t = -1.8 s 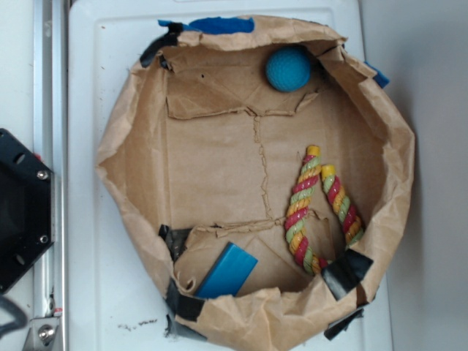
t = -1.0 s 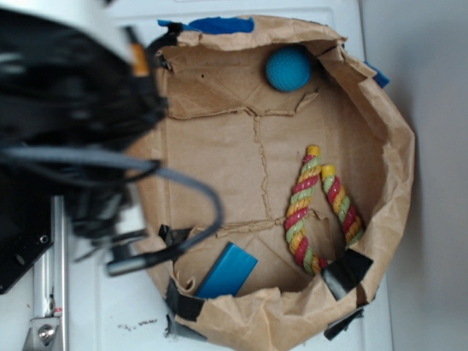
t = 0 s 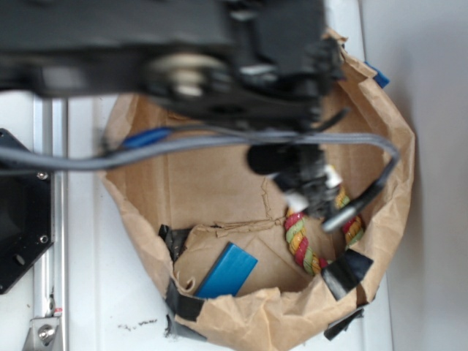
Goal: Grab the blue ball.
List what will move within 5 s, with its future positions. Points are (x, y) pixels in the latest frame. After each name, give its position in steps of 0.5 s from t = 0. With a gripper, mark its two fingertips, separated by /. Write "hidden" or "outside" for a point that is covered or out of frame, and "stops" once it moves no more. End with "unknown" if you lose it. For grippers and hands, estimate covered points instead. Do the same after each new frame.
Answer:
robot's right gripper: (234, 103)/(279, 187) (270, 71)/(332, 125) (269, 63)/(329, 114) (266, 80)/(322, 130) (258, 153)/(304, 210) (242, 139)/(287, 190) (240, 114)/(285, 163) (272, 84)/(320, 128) (279, 74)/(326, 117) (274, 79)/(325, 119) (276, 78)/(326, 119)

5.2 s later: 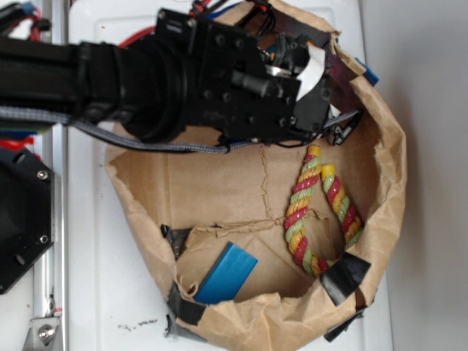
blue ball: (282, 64) hidden (268, 62) (260, 60) (257, 61) hidden (262, 61) hidden hidden hidden hidden
robot's right gripper: (272, 78)/(322, 119) (261, 83)/(310, 123) (251, 86)/(301, 127) (254, 78)/(303, 118) (244, 83)/(293, 123) (235, 88)/(284, 130) (232, 81)/(282, 119) (243, 74)/(294, 108) (266, 73)/(307, 98) (265, 80)/(288, 95) (268, 83)/(284, 94)

